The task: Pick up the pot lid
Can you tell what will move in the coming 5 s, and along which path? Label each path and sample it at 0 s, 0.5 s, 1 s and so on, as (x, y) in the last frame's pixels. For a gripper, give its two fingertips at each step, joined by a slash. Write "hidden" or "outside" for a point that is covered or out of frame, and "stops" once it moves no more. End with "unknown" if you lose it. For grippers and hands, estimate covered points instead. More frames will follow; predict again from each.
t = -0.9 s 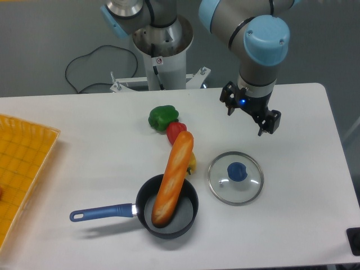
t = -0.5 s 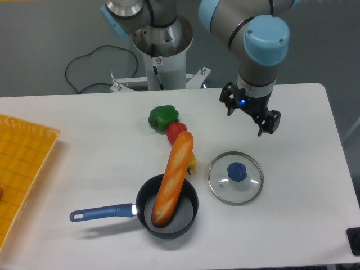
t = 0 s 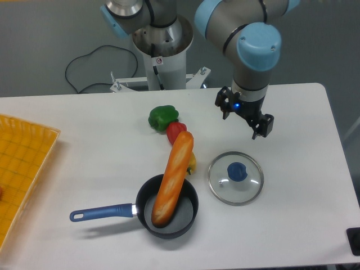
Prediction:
gripper: (253, 135)/(226, 117) (250, 134)/(224, 118) (251, 134)/(223, 121) (258, 139)/(227, 129) (263, 148)/(232, 138) (259, 160)/(228, 152) (256, 165)/(226, 157) (254, 174)/(225, 164) (255, 175)/(226, 166) (255, 176)/(226, 167) (255, 178)/(227, 169)

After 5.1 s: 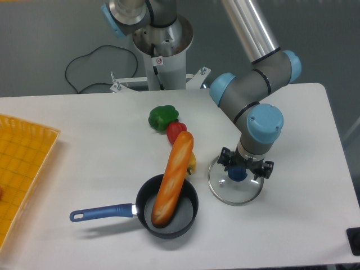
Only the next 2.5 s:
glass pot lid with blue knob: (236, 178) (236, 178) (237, 177) (238, 177) (240, 174) (241, 167)
gripper: (254, 177)/(227, 169) (252, 178)/(226, 169) (249, 177)/(230, 171) (247, 177)/(232, 172) (247, 172)/(233, 167) (249, 163)/(234, 159)

